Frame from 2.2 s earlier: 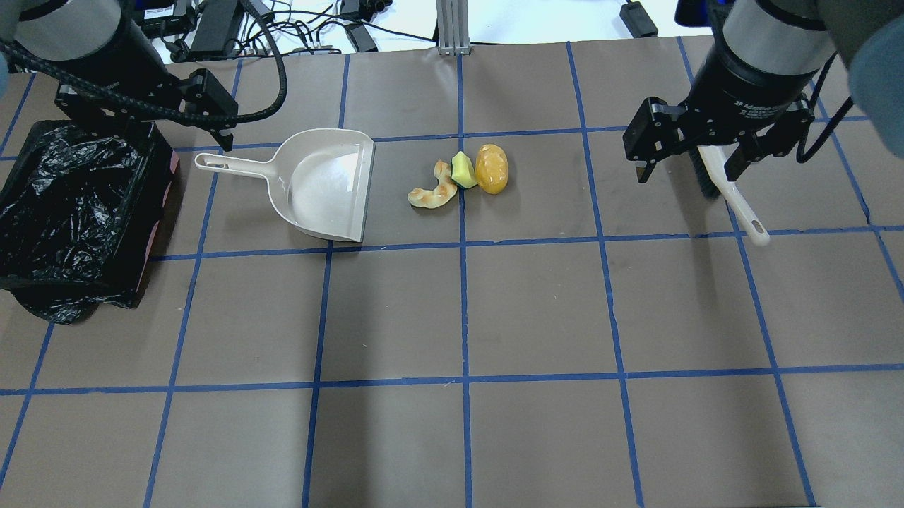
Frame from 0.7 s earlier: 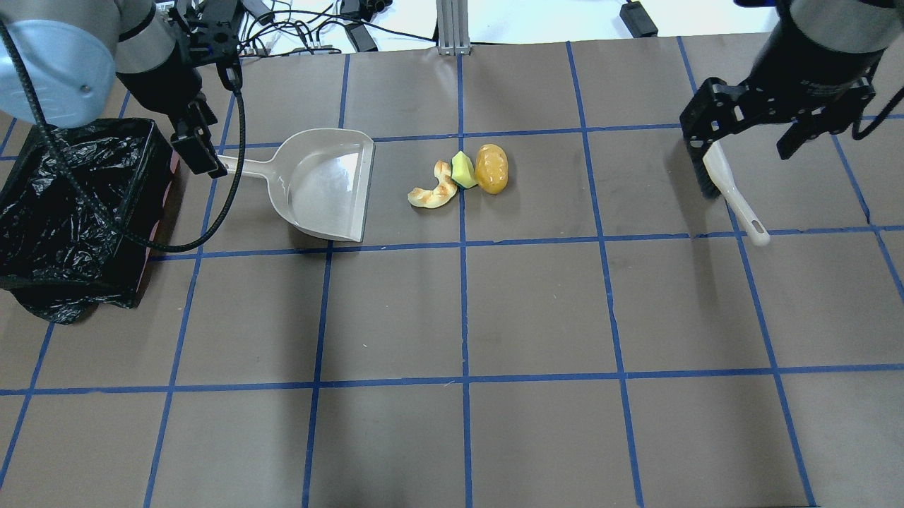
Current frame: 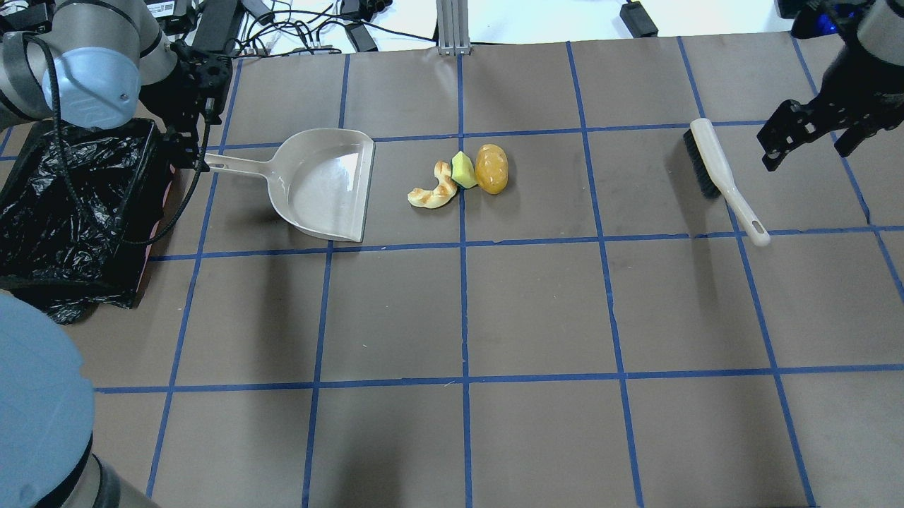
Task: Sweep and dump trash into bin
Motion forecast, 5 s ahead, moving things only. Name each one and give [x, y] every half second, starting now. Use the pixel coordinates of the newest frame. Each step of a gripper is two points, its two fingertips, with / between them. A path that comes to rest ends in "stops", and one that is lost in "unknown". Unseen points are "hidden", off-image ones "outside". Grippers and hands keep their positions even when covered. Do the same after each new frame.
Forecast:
white hand brush with black bristles: [723, 176] [723, 176] [723, 176] [723, 176] [723, 176] [723, 176] [723, 176] [723, 176] [723, 170] [699, 150] [636, 149]
robot's left gripper: [217, 128]/[206, 171] [223, 137]/[215, 177] [231, 144]/[224, 184] [236, 152]/[229, 190] [240, 158]/[234, 190] [241, 169]/[238, 183] [238, 167]/[235, 181] [240, 163]/[237, 177] [244, 163]/[241, 177] stops
robot's right gripper: [768, 165]/[836, 153] [762, 192]/[820, 179] [740, 206]/[793, 195] [728, 219]/[777, 210] [724, 225]/[770, 220] [724, 228]/[763, 226] [726, 227]/[762, 225] [733, 228]/[752, 227] [736, 225]/[750, 224] [714, 199]/[729, 199] [628, 198]/[643, 200]

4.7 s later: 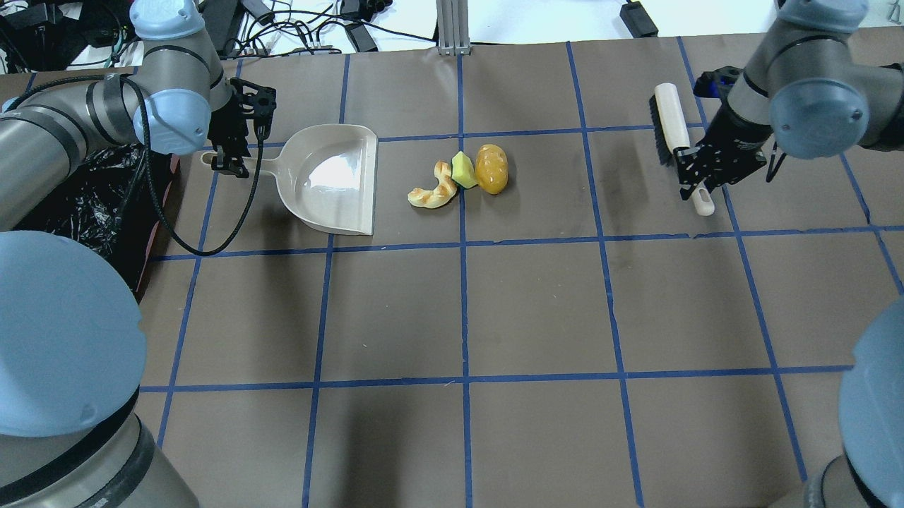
white hand brush with black bristles: [681, 144] [610, 152] [563, 166] [532, 183] [511, 192] [483, 191] [444, 190] [398, 193] [360, 195] [329, 200] [332, 188]
croissant: [435, 189] [435, 189] [435, 189] [435, 189] [435, 189] [422, 192] [402, 194] [373, 195] hidden hidden hidden
yellow-green sponge piece: [463, 169] [463, 169] [463, 169] [463, 169] [462, 169] [440, 165] [406, 162] [363, 162] [329, 164] hidden [311, 165]
orange-yellow potato: [492, 168] [492, 168] [492, 168] [492, 168] [487, 168] [464, 163] [430, 160] [390, 158] hidden hidden hidden
robot's right gripper: [684, 197]/[698, 197] [605, 202]/[620, 203] [559, 216]/[573, 218] [526, 234]/[540, 236] [506, 242]/[520, 244] [476, 241]/[490, 244] [434, 238]/[449, 242] [388, 242]/[402, 245] [349, 243]/[364, 247] [316, 246]/[331, 250] [318, 235]/[334, 240]

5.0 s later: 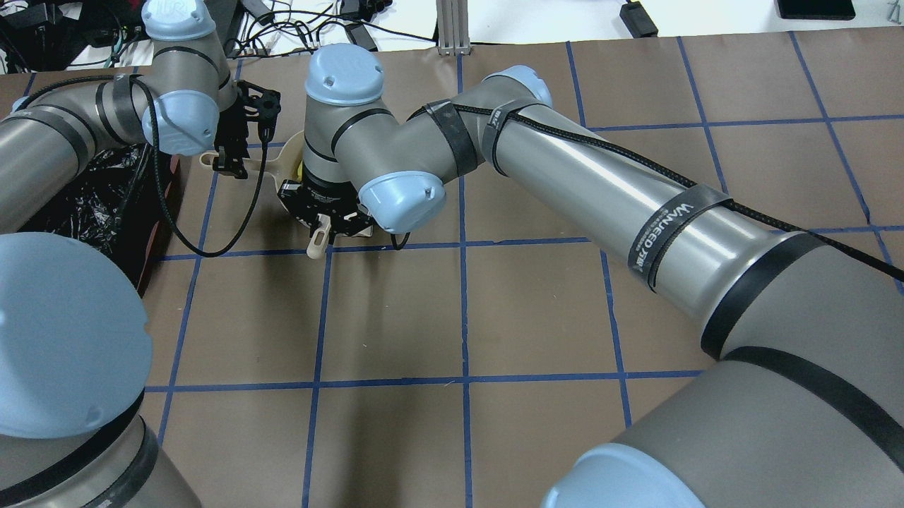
white hand brush with black bristles: [329, 188] [365, 194] [387, 215] [389, 228] [367, 227] [341, 218] [321, 211] [319, 210] [337, 211] [353, 214] [357, 222]
robot's right gripper: [316, 235]/[331, 240] [352, 243]/[367, 247] [379, 266]/[393, 269] [378, 279]/[392, 283] [354, 274]/[368, 278] [320, 263]/[334, 269] [298, 256]/[312, 263] [277, 243]/[291, 251] [294, 244]/[308, 252] [332, 262]/[347, 269] [342, 271]/[356, 277]

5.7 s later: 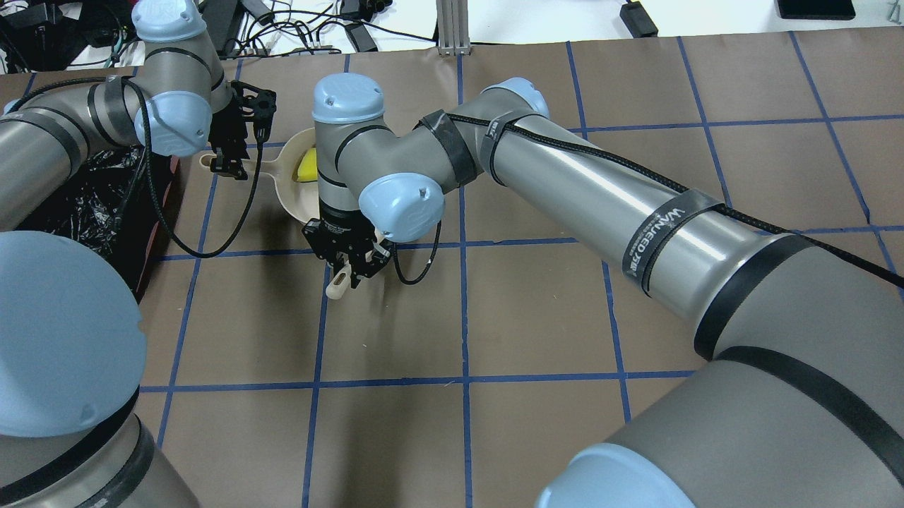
beige dustpan: [307, 179] [307, 179] [307, 179] [306, 178] [305, 175] [298, 166] [263, 148] [199, 130] [120, 119] [52, 126] [0, 157]
white hand brush with black bristles: [363, 231] [351, 233] [326, 224] [335, 215] [363, 204] [469, 161] [599, 120] [676, 126] [710, 142] [727, 157] [723, 169]
croissant: hidden hidden hidden hidden hidden [332, 179] [297, 164] [231, 147] [153, 138] [82, 149] [23, 183]
yellow-green sponge piece: [312, 165] [307, 165] [305, 165] [304, 164] [304, 161] [294, 153] [257, 139] [191, 126] [112, 120] [46, 128] [0, 150]
orange-yellow potato: hidden hidden hidden hidden hidden [330, 134] [292, 116] [224, 97] [141, 85] [74, 93] [27, 125]
robot's left gripper: [246, 166]/[243, 180] [246, 166]/[244, 180] [246, 166]/[244, 180] [246, 166]/[243, 180] [244, 164]/[242, 178] [236, 161]/[234, 175] [194, 151]/[193, 166] [122, 136]/[123, 152] [37, 134]/[38, 150] outside outside
robot's right gripper: [341, 279]/[355, 285] [330, 278]/[344, 284] [300, 266]/[314, 273] [297, 256]/[311, 263] [339, 256]/[354, 262] [448, 216]/[463, 220] [591, 174]/[608, 176] [692, 186]/[709, 186] [725, 198]/[740, 198] [740, 207]/[755, 206] [734, 221]/[749, 221]

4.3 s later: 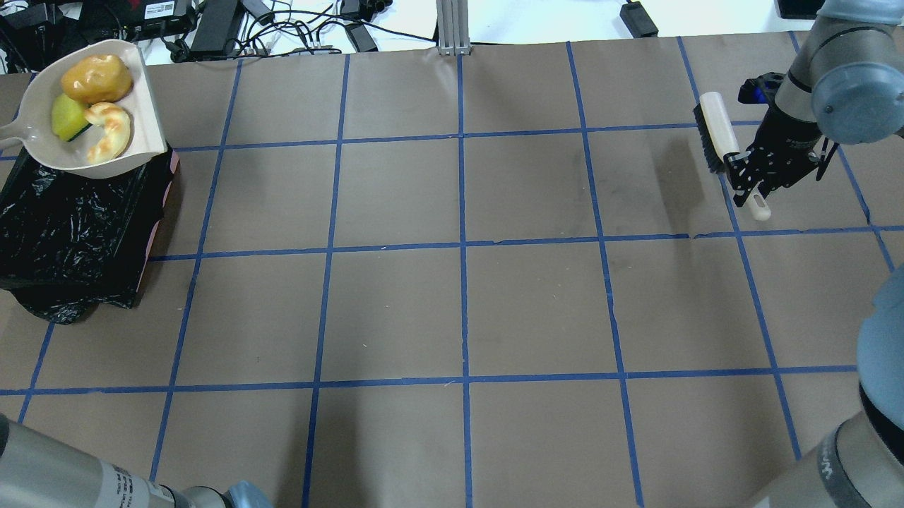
beige dustpan: [78, 113] [21, 143] [0, 178] [0, 201] [0, 208] [0, 211] [0, 206] [0, 199] [0, 185] [0, 175] [0, 158]
white hand brush with black bristles: [729, 151] [725, 164] [723, 170] [729, 183] stops
croissant: [110, 133] [49, 167] [8, 202] [1, 223] [0, 232] [0, 236] [0, 233] [0, 227] [19, 222] [76, 253] [82, 255]
yellow-green sponge piece: [69, 117] [19, 141] hidden hidden hidden hidden hidden hidden [0, 178] [1, 175] [0, 162]
orange-yellow potato: [96, 79] [47, 110] [18, 147] [6, 173] [11, 182] [20, 185] [24, 185] [26, 184] [102, 240] [99, 246] [99, 247]
robot's right gripper: [738, 203]/[753, 203] [737, 215]/[751, 215] [734, 222]/[749, 222] [727, 213]/[767, 213] [738, 175]/[795, 172] [744, 129]/[812, 123] [670, 127]/[738, 120] [612, 136]/[676, 129] [611, 144]/[676, 138] stops

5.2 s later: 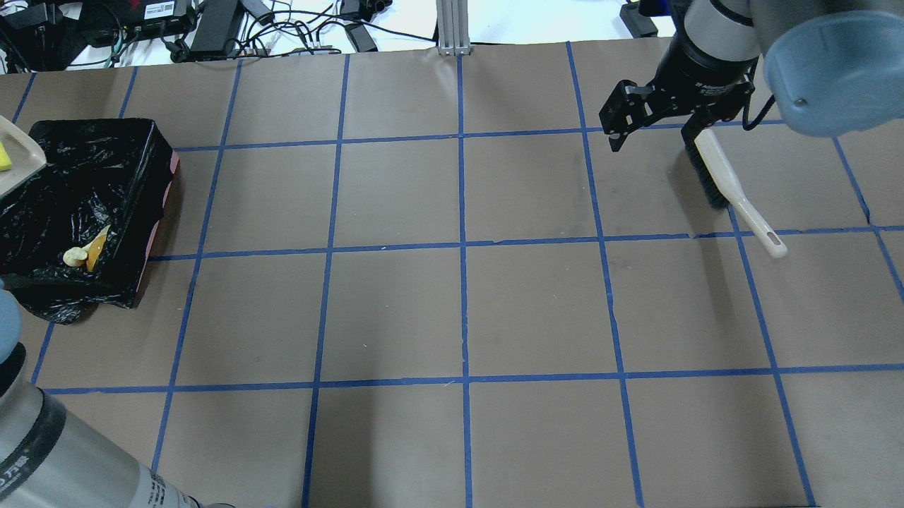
beige dustpan: [0, 150] [0, 143] [0, 140] [0, 137] [0, 127] [0, 113] [83, 117] [192, 126] [243, 140] [282, 155] [297, 168]
yellow-green sponge piece: [0, 155] [1, 148] [8, 147] [44, 202] [55, 219] stops
robot's left gripper: outside outside outside outside outside outside [8, 49]/outside [118, 90]/[109, 106] [176, 125]/[173, 141] [215, 146]/[212, 160] [232, 154]/[228, 168]

